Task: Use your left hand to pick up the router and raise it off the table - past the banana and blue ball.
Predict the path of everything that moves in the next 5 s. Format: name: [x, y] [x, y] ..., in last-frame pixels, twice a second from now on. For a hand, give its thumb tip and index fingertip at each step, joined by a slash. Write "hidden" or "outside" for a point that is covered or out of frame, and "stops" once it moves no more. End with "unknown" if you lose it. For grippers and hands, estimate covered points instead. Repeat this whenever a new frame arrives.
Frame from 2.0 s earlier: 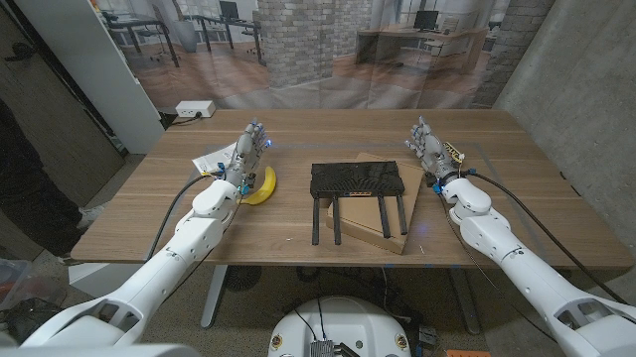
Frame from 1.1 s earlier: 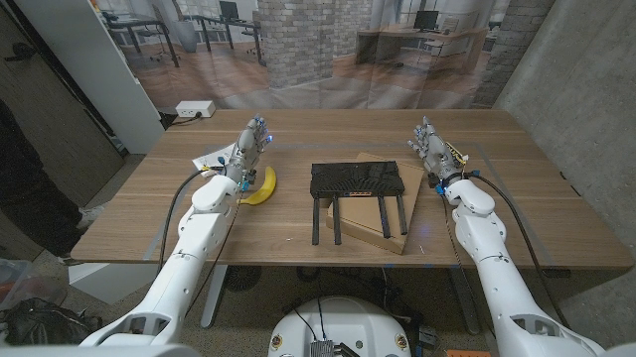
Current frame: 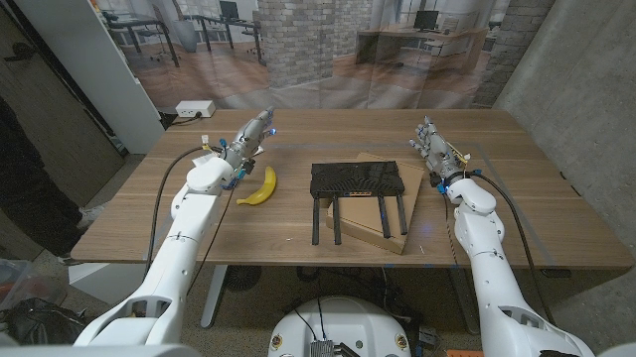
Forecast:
left robot hand: [265, 114]/[272, 107] [269, 111]/[278, 103] [274, 106]/[285, 100] [278, 103]/[290, 99] [282, 101]/[295, 99] [287, 100]/[300, 99] [295, 102]/[307, 102] [303, 105]/[316, 107] [307, 109]/[320, 113] [311, 112]/[323, 117] [315, 116]/[326, 121]

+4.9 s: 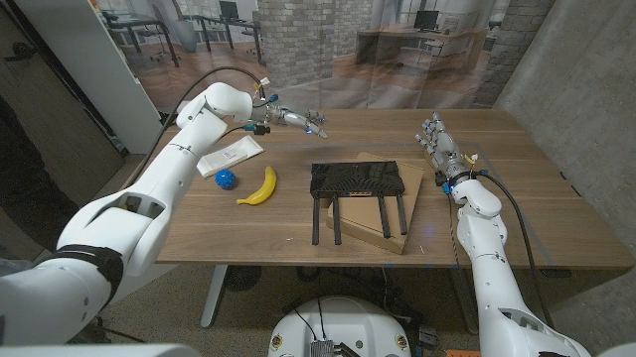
left robot hand: [314, 115]/[325, 120] [320, 119]/[331, 125] [322, 125]/[332, 131] [323, 129]/[332, 136] [323, 133]/[331, 141] [323, 136]/[331, 145] [326, 136]/[334, 145] [330, 136]/[339, 143] [335, 135]/[344, 142] [340, 139]/[346, 146] [347, 149]/[341, 156]

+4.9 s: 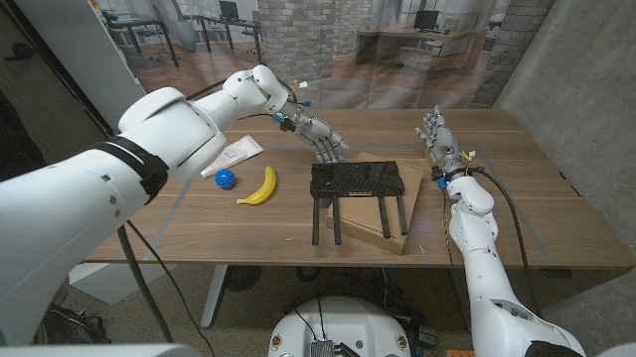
black router with antennas: [358, 187] [358, 188] [358, 189] [358, 189] [360, 187] [362, 184] [360, 179] [358, 176] [356, 174] [354, 172] [352, 170]
left robot hand: [348, 148]/[342, 156] [342, 155]/[339, 157] [336, 163]/[337, 159] [332, 168]/[335, 160] [334, 164]/[335, 156] [335, 161]/[336, 152] [333, 156]/[335, 147] [331, 154]/[333, 144] [329, 150]/[333, 140] [329, 146]/[333, 137] [329, 141]/[334, 133]

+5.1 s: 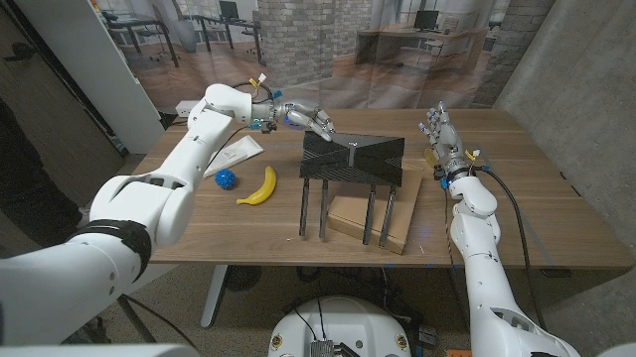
black router with antennas: [351, 169] [340, 169] [334, 166] [333, 160] [332, 154] [331, 148] [330, 140] [328, 134] [326, 127] [324, 120] [324, 117]
left robot hand: [329, 140]/[334, 132] [328, 134]/[333, 127] [328, 127]/[332, 121] [328, 120]/[331, 114] [328, 113]/[331, 107] [327, 107]/[329, 101] [324, 99]/[327, 93] [322, 91]/[324, 85] [320, 83]/[322, 77] [318, 76]/[319, 71] [316, 72]/[317, 67]
right robot hand: [445, 113]/[441, 101] [445, 113]/[441, 101] [444, 113]/[440, 101] [444, 113]/[440, 101] [443, 113]/[440, 101] [442, 113]/[438, 100] [440, 112]/[436, 100] [438, 111]/[434, 99] [436, 110]/[432, 98] stops

